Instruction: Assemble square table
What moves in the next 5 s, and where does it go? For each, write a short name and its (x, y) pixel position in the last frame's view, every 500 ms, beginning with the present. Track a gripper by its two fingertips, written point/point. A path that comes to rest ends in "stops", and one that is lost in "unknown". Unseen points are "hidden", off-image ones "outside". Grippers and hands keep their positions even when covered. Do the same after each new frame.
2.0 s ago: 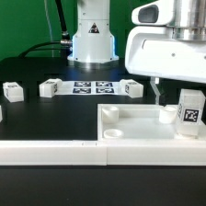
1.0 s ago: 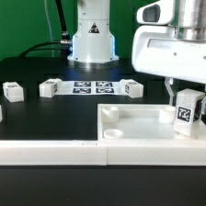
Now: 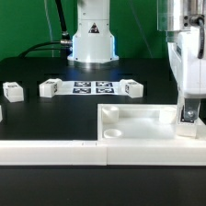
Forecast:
gripper: (185, 105)/(191, 116) (182, 105)/outside (168, 107)/outside (168, 105)/outside (179, 106)/(199, 107) (175, 106)/(192, 109) (179, 104)/(184, 110) (180, 104)/(183, 110) (172, 100)/(201, 112) (168, 102)/outside (173, 103)/outside

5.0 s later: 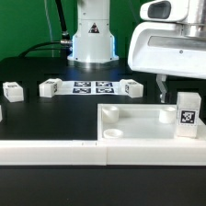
gripper: (173, 103)/outside (182, 104)/(200, 108) (193, 104)/(203, 109) (198, 106)/(199, 111) (199, 103)/outside (192, 98)/outside (177, 104)/outside (166, 106)/outside (171, 109)/(202, 111) (178, 107)/(196, 111) (181, 106)/(189, 112)

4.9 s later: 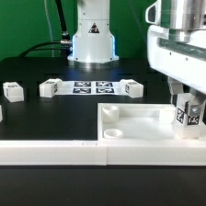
gripper: (181, 106)/(190, 113) (181, 106)/(185, 112) (182, 103)/(185, 116) (196, 85)/(202, 96) (199, 70)/outside (191, 76)/outside (193, 76)/outside (185, 76)/outside (179, 84)/outside (176, 94)/outside (171, 102)/outside

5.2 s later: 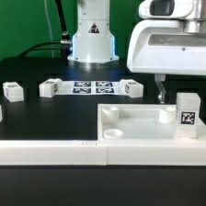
white tagged table leg: (188, 116) (188, 116) (186, 116) (171, 115) (173, 115) stops
white square tabletop: (145, 125) (145, 124) (144, 123) (135, 121) (137, 123) stops
gripper: (171, 102)/outside (181, 103)/(200, 104) (179, 103)/(198, 105) (164, 101)/(182, 105) (157, 92)/(195, 100) (160, 63)/(203, 67) (160, 63)/(202, 68) (168, 50)/outside (164, 51)/(204, 51) (162, 65)/(199, 65) (159, 70)/(191, 70)

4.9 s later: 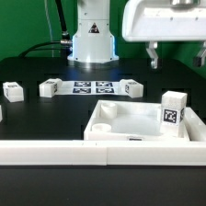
white tagged table leg: (132, 88) (132, 88) (132, 88) (132, 88) (132, 88) (132, 88) (132, 88) (132, 88) (134, 88) (134, 85) (129, 68)
gripper: (162, 66)/(196, 65) (152, 76)/(178, 75) (143, 74)/(169, 72) (142, 72)/(167, 72) (135, 77)/(160, 77) (127, 82)/(152, 80) (126, 83)/(151, 82) (127, 90)/(151, 88) (131, 89)/(145, 88) (132, 89)/(142, 89) (125, 69)/(137, 68)

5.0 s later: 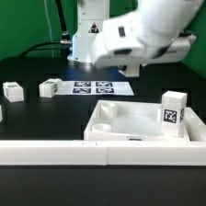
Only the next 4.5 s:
white tagged table leg: (129, 68) (125, 59) (120, 36) (121, 41) (125, 41) (106, 45) (101, 57) (104, 70) (97, 80) (86, 87)
gripper: (125, 69)/(137, 68) (119, 59)/(132, 58) (113, 29)/(129, 29) (110, 32)/(127, 32) (114, 31)/(133, 28) (101, 29)/(120, 30) (86, 42)/(106, 43) (97, 61)/(116, 61) (69, 50)/(88, 51) (78, 75)/(97, 76)

